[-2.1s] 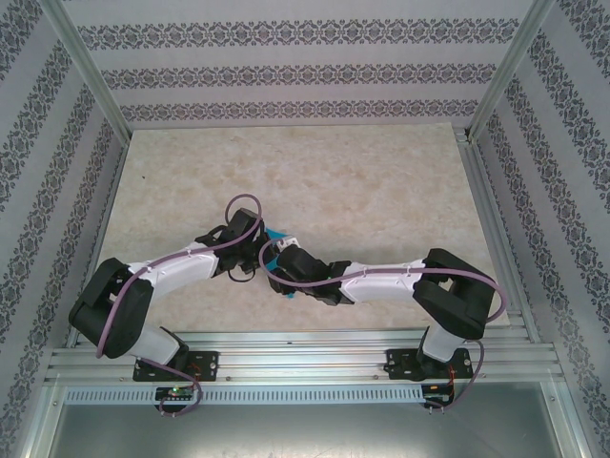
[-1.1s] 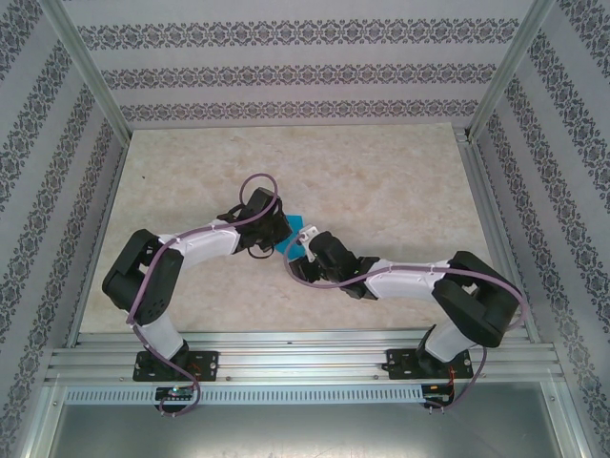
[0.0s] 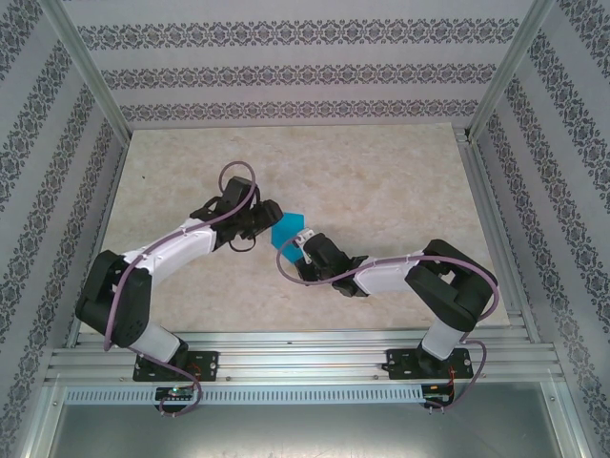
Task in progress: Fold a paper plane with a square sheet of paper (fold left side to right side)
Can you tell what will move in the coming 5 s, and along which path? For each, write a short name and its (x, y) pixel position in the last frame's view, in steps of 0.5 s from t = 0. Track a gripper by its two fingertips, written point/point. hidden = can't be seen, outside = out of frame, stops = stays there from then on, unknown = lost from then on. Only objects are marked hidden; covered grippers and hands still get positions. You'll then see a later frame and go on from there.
robot's left gripper: (264, 226)/(278, 216) (270, 242)/(274, 238) (279, 244)/(284, 240) stops
robot's right gripper: (298, 263)/(301, 261) (302, 262)/(304, 261) (301, 263)/(303, 262) (300, 263)/(306, 260) (291, 249)/(301, 246) (293, 256)/(303, 252) (299, 253)/(302, 252) (301, 250)/(303, 250) stops

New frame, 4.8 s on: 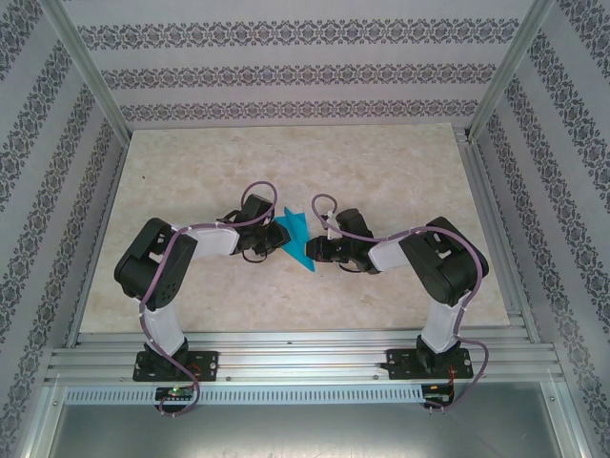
robot's left gripper: (283, 244)/(288, 241) (283, 244)/(287, 241) (282, 244)/(287, 241) (288, 234)/(294, 231) (295, 240)/(300, 237) (294, 240)/(298, 237) stops

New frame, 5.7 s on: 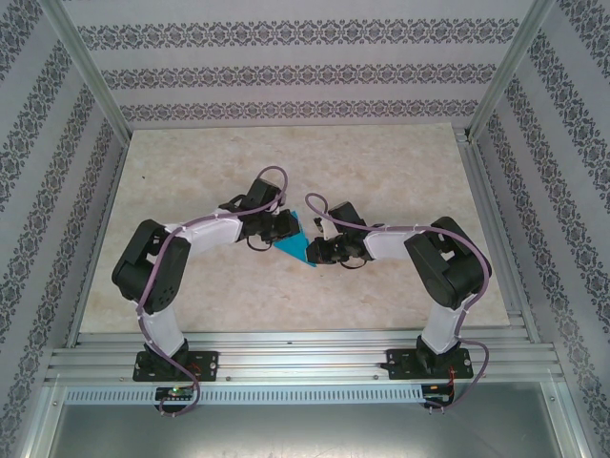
robot's left gripper: (294, 232)/(297, 231) (304, 245)/(305, 244) (302, 243)/(303, 242) (300, 242)/(302, 241) (288, 234)/(291, 233) (272, 217)/(275, 216) (256, 207)/(259, 206) (295, 233)/(297, 233) stops
robot's right gripper: (307, 258)/(309, 258) (307, 259)/(309, 259) (307, 259)/(308, 259) (306, 259)/(308, 259) (306, 259)/(308, 259) (306, 259)/(308, 259) (306, 259)/(308, 259) (306, 258)/(307, 258) (310, 251)/(312, 252) (295, 247)/(295, 247) (294, 249)/(294, 249)

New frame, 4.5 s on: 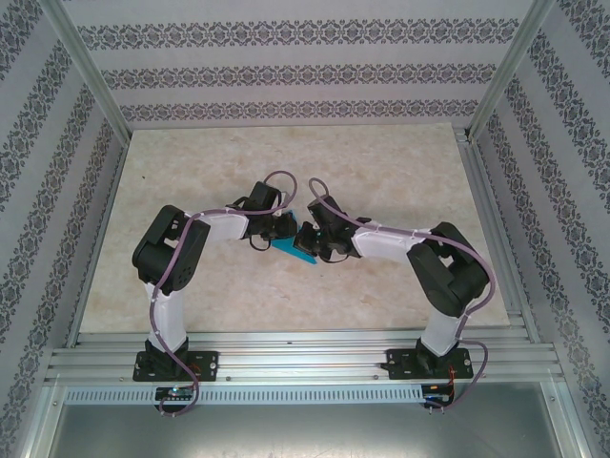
robot's left gripper: (293, 232)/(295, 232) (293, 231)/(295, 231) (293, 231)/(294, 231) (292, 231)/(294, 230) (293, 231)/(294, 230) (292, 230)/(294, 230) (293, 231)/(295, 231) (293, 231)/(295, 231) (271, 206)/(283, 204) (245, 234)/(261, 230) (245, 236)/(260, 231)
robot's right gripper: (295, 247)/(295, 247) (294, 249)/(294, 249) (303, 250)/(303, 250) (314, 252)/(314, 252) (302, 248)/(302, 248) (311, 248)/(311, 248) (321, 248)/(321, 248) (343, 249)/(346, 250) (318, 233)/(331, 232) (301, 238)/(313, 234) (301, 238)/(304, 237)

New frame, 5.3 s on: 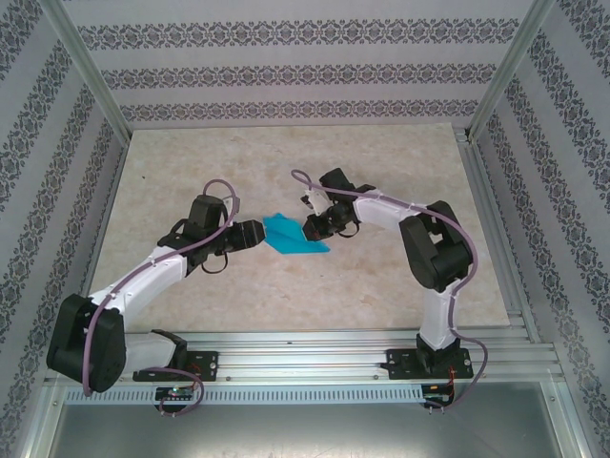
blue paper sheet: (291, 236) (300, 207) (308, 181) (309, 178) (310, 179) (312, 181) (317, 180) (319, 193) (323, 176) (336, 215) (325, 231)
robot's left gripper: (246, 237)/(263, 233) (251, 220)/(268, 210) (280, 221)/(287, 206) (310, 213)/(314, 200) (318, 212)/(320, 205) (322, 211)/(323, 210) (325, 211)/(325, 210) (328, 211)/(328, 211) (327, 213)/(328, 211) (265, 214)/(287, 209) (202, 224)/(234, 214)
robot's right gripper: (305, 237)/(305, 237) (320, 213)/(320, 213) (321, 193)/(321, 193) (321, 190)/(321, 190) (321, 189)/(321, 189) (322, 194)/(323, 195) (335, 197)/(340, 208) (321, 193)/(324, 204) (324, 188)/(324, 188) (345, 198)/(345, 198) (331, 237)/(331, 237)

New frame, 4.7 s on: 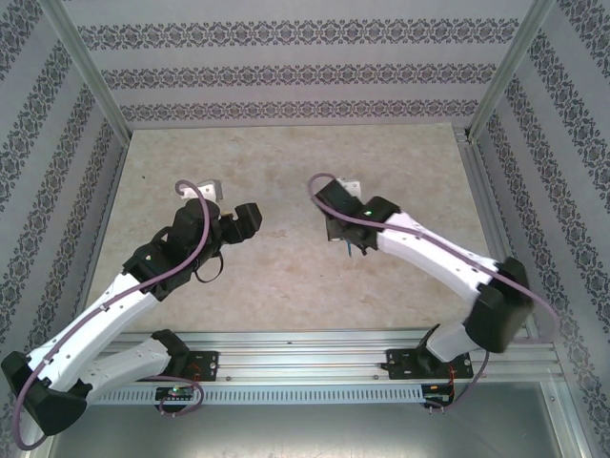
blue paper sheet: (341, 231) (314, 232) (309, 238) (305, 240) (301, 242) (300, 244) (303, 247) (303, 248) (301, 247) stops
robot's left gripper: (226, 217)/(255, 210) (198, 227)/(230, 217) (229, 244)/(254, 235) (288, 239)/(303, 233) (303, 232)/(303, 232) (295, 237)/(296, 237) (297, 241)/(297, 241) (297, 241)/(297, 240) (264, 231)/(281, 232) (278, 263)/(297, 273) (282, 259)/(302, 270)
robot's right gripper: (345, 222)/(345, 222) (313, 242)/(317, 238) (314, 234)/(337, 230) (347, 232)/(366, 237) (347, 236)/(359, 240) (327, 226)/(336, 229) (313, 227)/(319, 229) (315, 228)/(316, 228) stops

